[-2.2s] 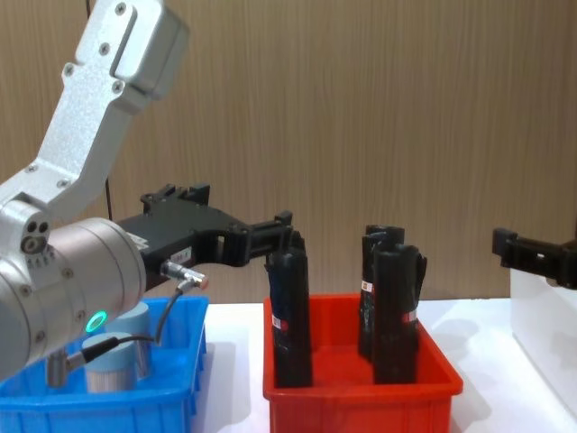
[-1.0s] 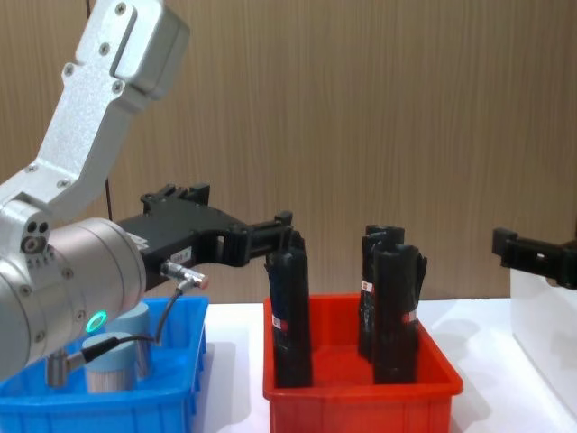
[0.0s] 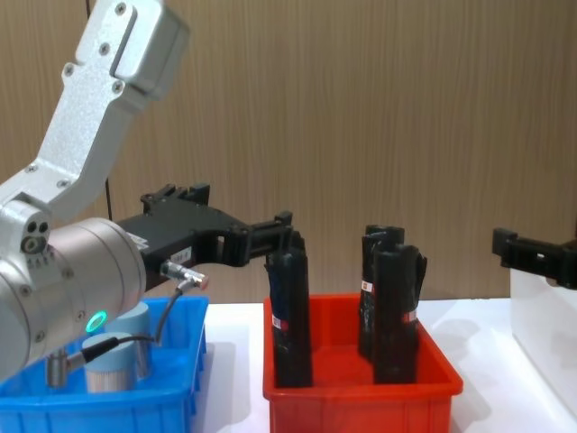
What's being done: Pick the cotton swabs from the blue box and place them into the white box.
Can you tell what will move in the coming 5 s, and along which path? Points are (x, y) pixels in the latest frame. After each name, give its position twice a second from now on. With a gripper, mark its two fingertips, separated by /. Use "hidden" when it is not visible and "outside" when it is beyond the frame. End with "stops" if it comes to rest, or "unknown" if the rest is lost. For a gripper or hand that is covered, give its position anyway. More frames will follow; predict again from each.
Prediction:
left gripper: (203, 195)/(285, 226) (203, 195)/(285, 226) (203, 195)/(285, 226) (187, 197)/(268, 226) (161, 211)/(241, 233) (125, 243)/(206, 253) (97, 278)/(178, 281) (76, 311)/(155, 309) (69, 329)/(149, 327) (74, 335)/(151, 334) (87, 338)/(155, 337)

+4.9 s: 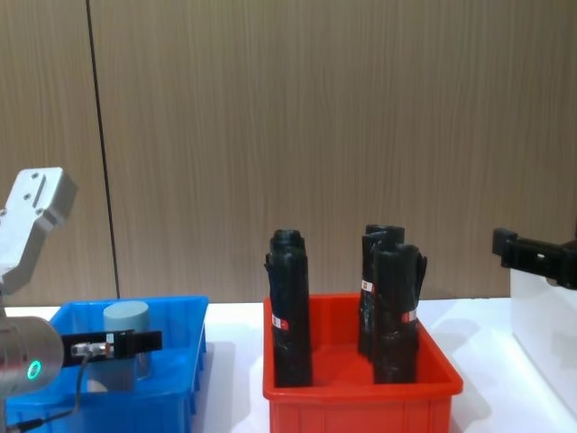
clear swab jar with blue lid: (110, 367) (114, 354) (139, 321) (195, 261) (255, 205) (335, 175) (409, 165) (446, 164) (457, 162) (464, 161) (466, 161)
left gripper: (85, 342)/(156, 340) (94, 323)/(153, 324) (123, 288)/(173, 290) (182, 227)/(225, 231) (245, 169)/(283, 174) (336, 135)/(363, 137) (415, 120)/(437, 120) (452, 117)/(475, 115) (462, 115)/(486, 113) (469, 115)/(494, 112) (470, 115)/(495, 112)
right gripper: (499, 242)/(575, 222) (499, 242)/(575, 222) (499, 242)/(575, 222) (499, 242)/(575, 222) (499, 242)/(575, 222) (499, 242)/(575, 222) (499, 242)/(575, 222) (496, 239)/(574, 218) (487, 233)/(566, 209) (476, 225)/(554, 198) (461, 215)/(536, 185)

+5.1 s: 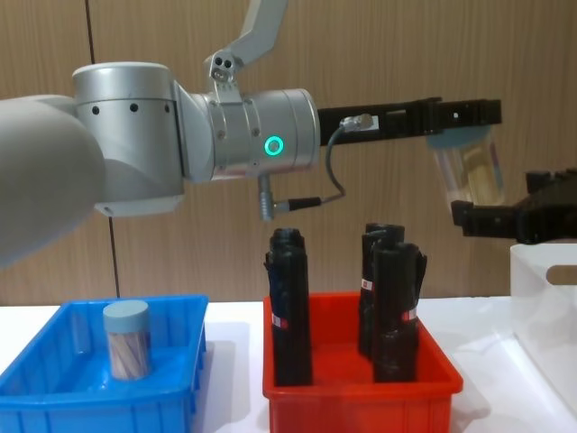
clear swab jar with blue lid: (466, 161) (466, 161) (467, 159) (472, 150) (471, 146) (470, 143) (476, 147) (503, 159) (543, 174) (573, 192) hidden
left gripper: (471, 115)/(495, 112) (471, 115)/(495, 112) (471, 115)/(495, 112) (469, 115)/(496, 112) (459, 115)/(500, 111) (452, 115)/(503, 111) stops
right gripper: (458, 213)/(533, 182) (452, 208)/(523, 177) (447, 204)/(514, 176) (448, 200)/(501, 178) (445, 196)/(499, 176) (443, 193)/(497, 173) (450, 195)/(503, 176) (479, 204)/(530, 188) (524, 218)/(562, 204) (565, 236)/(575, 222) outside

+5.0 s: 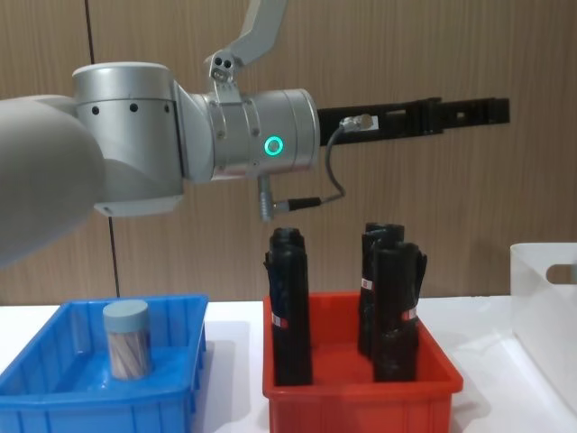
left gripper: (450, 115)/(504, 111) (450, 115)/(504, 111) (450, 115)/(504, 111) (413, 139)/(473, 139) (352, 169)/(419, 179) (294, 189)/(365, 210) (240, 195)/(317, 223) (209, 195)/(291, 226) (203, 195)/(285, 226) stops
right gripper: outside outside outside outside (545, 272)/(575, 255) (524, 260)/(575, 241) (503, 246)/(575, 226) (499, 242)/(575, 222) stops

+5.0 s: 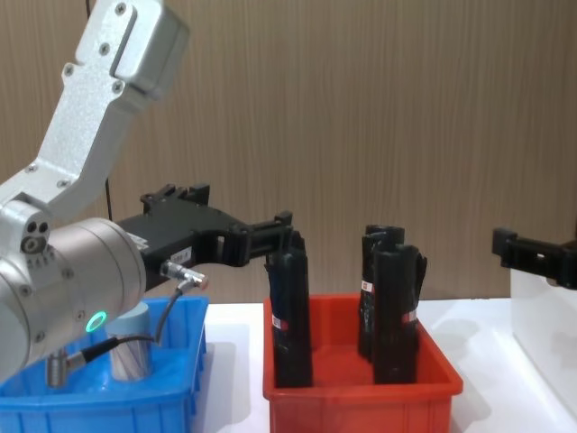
black garbage bag roll: (397, 314) (397, 314) (397, 314) (397, 314) (397, 314) (397, 314) (396, 314) (393, 313) (390, 314) (387, 314) (385, 305)
right gripper: (499, 242)/(575, 222) (491, 247)/(567, 228) (482, 252)/(557, 233) (459, 263)/(526, 244) (434, 271)/(492, 255) (414, 274)/(468, 261) (402, 272)/(452, 260) (392, 270)/(438, 259) (386, 273)/(422, 260) (380, 275)/(407, 260) (376, 265)/(398, 250)

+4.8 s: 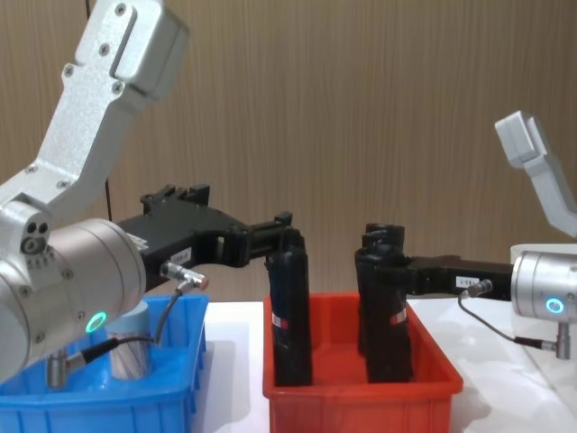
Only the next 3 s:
black garbage bag roll: (385, 315) (384, 290) (409, 228) (462, 178) (503, 203) (540, 246) (570, 281)
right gripper: (376, 277)/(398, 261) (377, 247)/(399, 233) (400, 182)/(422, 170) (452, 129)/(473, 117) outside outside outside

